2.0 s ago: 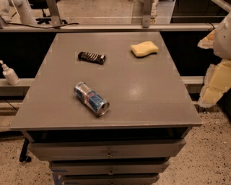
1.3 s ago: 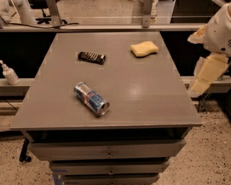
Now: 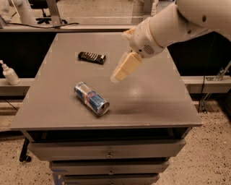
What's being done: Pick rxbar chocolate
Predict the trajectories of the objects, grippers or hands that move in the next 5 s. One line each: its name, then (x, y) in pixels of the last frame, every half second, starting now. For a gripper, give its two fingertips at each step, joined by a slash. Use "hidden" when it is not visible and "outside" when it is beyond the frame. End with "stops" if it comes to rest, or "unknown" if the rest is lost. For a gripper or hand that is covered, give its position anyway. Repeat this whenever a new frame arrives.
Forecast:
robot gripper: (114, 80)/(123, 35) (99, 69)/(113, 25) (96, 67)/(113, 25) (91, 67)/(108, 31) (86, 66)/(104, 37) (83, 65)/(101, 42) (83, 65)/(101, 43) (87, 60)/(95, 50) (88, 60)/(93, 52) stops

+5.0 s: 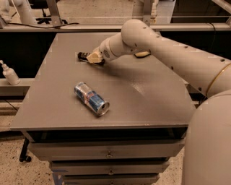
robot gripper: (88, 60)/(93, 52) (88, 60)/(93, 52) (88, 60)/(93, 52) (88, 60)/(93, 52) (88, 60)/(93, 52) (88, 60)/(93, 52) (88, 60)/(93, 52) (87, 62)/(95, 50) (83, 69)/(101, 46) (84, 68)/(102, 46) (88, 65)/(98, 52)

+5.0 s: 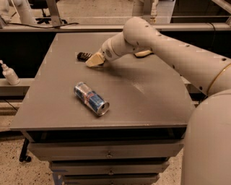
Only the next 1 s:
robot gripper: (88, 65)/(98, 52) (91, 61)/(95, 55) (90, 59)/(94, 52)

